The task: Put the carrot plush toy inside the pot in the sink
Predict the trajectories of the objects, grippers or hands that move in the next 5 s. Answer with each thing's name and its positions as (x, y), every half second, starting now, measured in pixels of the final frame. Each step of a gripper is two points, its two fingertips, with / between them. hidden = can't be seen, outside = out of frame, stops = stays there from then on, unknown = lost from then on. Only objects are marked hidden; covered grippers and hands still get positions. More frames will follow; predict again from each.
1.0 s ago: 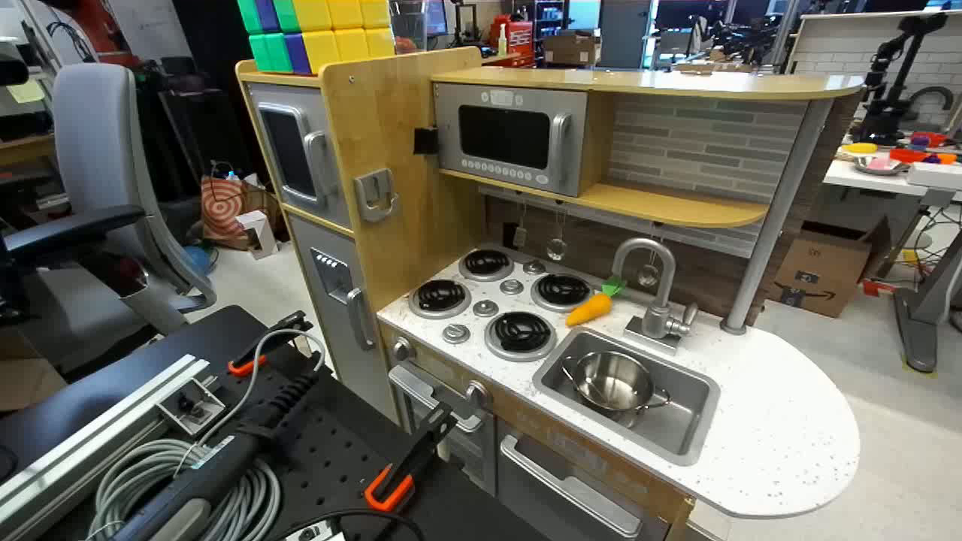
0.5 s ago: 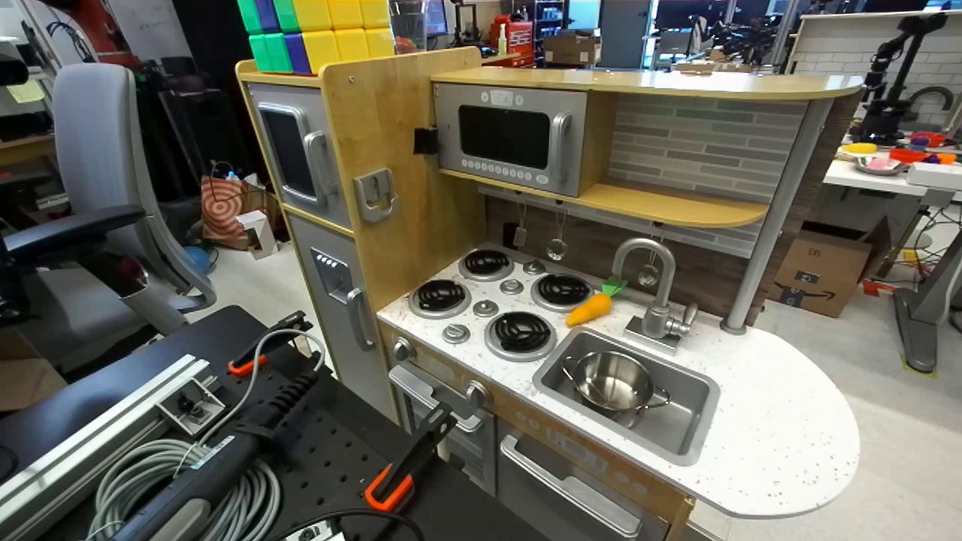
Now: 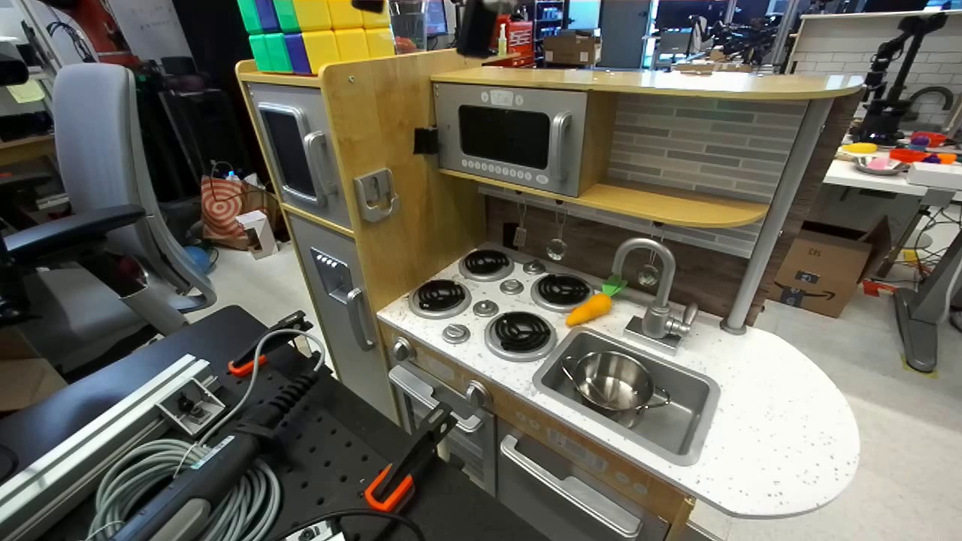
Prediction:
gripper: (472, 58)/(375, 17) (548, 156)/(482, 116) (600, 168)/(538, 136) (594, 182)/(537, 149) (583, 210)/(542, 177) (613, 261)/(576, 236) (618, 280)/(581, 258) (603, 293)/(570, 270) (597, 301)/(566, 278) (597, 301)/(566, 278) (592, 319)/(563, 294)

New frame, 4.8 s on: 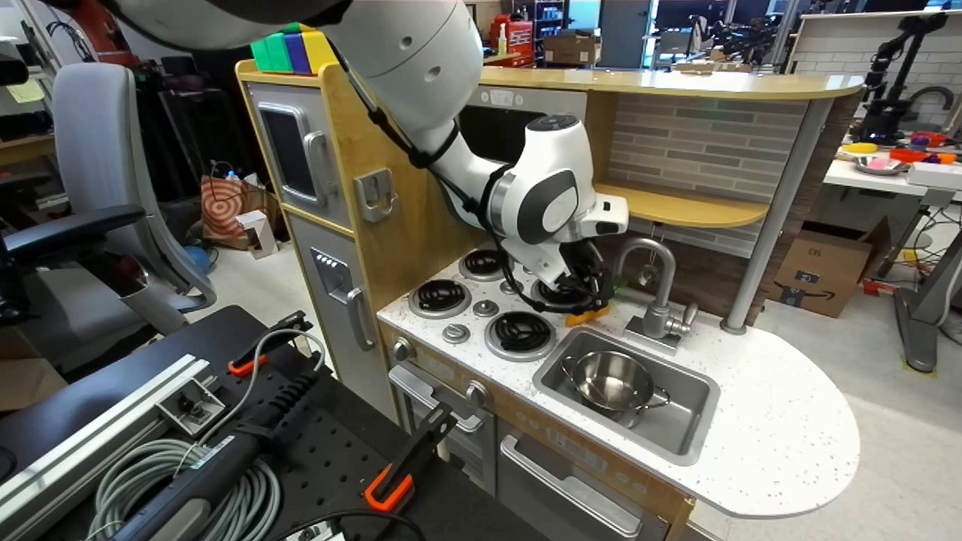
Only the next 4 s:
orange carrot plush toy: (594, 305) (595, 305) (604, 307) (614, 309) (626, 325) (637, 341) (624, 357) (612, 373) (603, 385)
gripper: (598, 307)/(567, 284) (583, 327)/(555, 303) (574, 316)/(561, 304) (574, 313)/(572, 311) (600, 309)/(598, 307) (589, 352)/(586, 350) (583, 384)/(575, 378) (601, 381)/(570, 358) (623, 364)/(575, 338)

